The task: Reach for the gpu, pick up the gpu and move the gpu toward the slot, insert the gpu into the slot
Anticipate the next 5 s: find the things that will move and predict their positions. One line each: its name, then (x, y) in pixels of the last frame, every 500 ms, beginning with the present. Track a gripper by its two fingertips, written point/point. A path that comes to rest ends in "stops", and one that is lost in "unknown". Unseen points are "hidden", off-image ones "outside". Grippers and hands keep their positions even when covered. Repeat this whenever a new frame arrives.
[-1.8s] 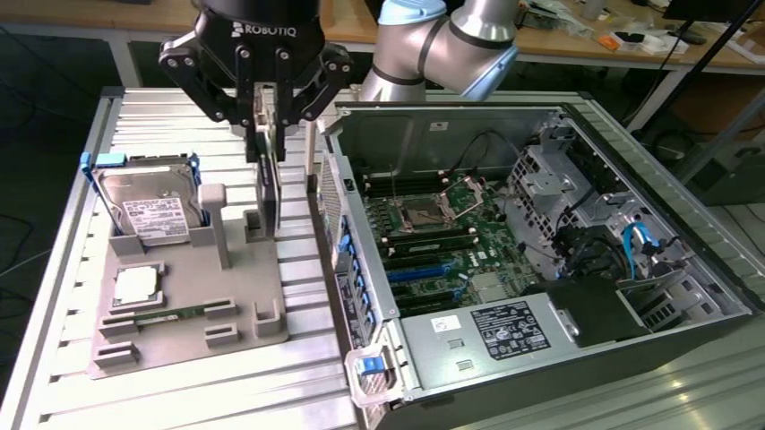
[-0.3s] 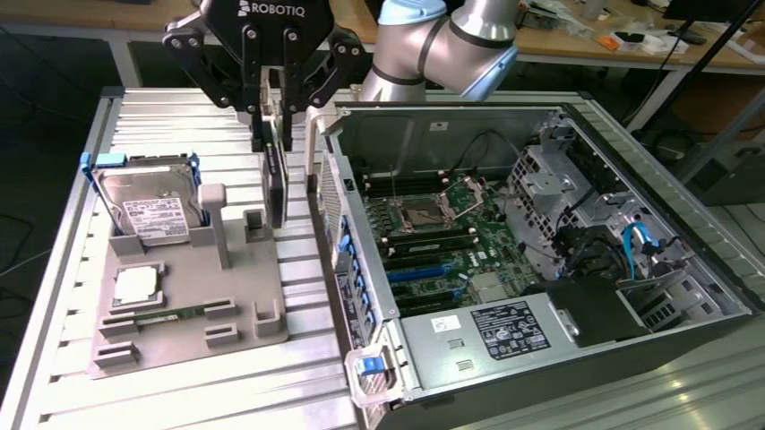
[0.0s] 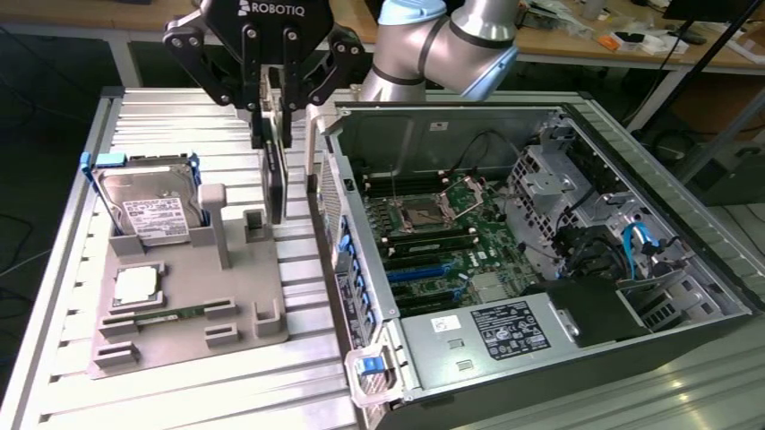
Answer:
graphics card: (274, 160) (279, 163) (290, 166) (306, 171) (310, 165) (315, 159) (323, 154) (337, 149) (356, 151) (373, 152) (387, 153)
gripper: (282, 141)/(261, 141) (287, 144)/(266, 145) (297, 146)/(277, 147) (315, 152)/(295, 153) (322, 152)/(302, 153) (321, 141)/(302, 141) (333, 134)/(314, 134) (345, 129)/(327, 129) (364, 128)/(347, 129) (386, 133)/(369, 134) (404, 134)/(388, 135)

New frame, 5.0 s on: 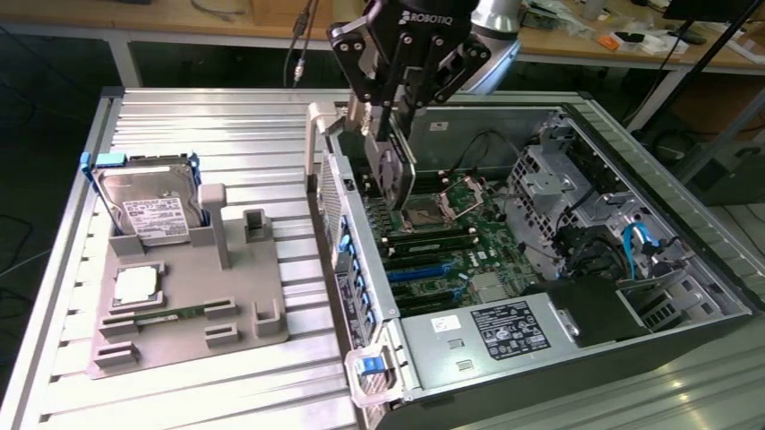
graphics card: (387, 153) (411, 153) (431, 152) (448, 152) (460, 149) (463, 147) (467, 146) (470, 146) (469, 141) stops
gripper: (404, 134)/(388, 135) (423, 135)/(407, 135) (441, 136)/(426, 136) (459, 136)/(444, 136) (472, 135)/(457, 136) (476, 135)/(462, 136) (480, 134)/(466, 136) stops

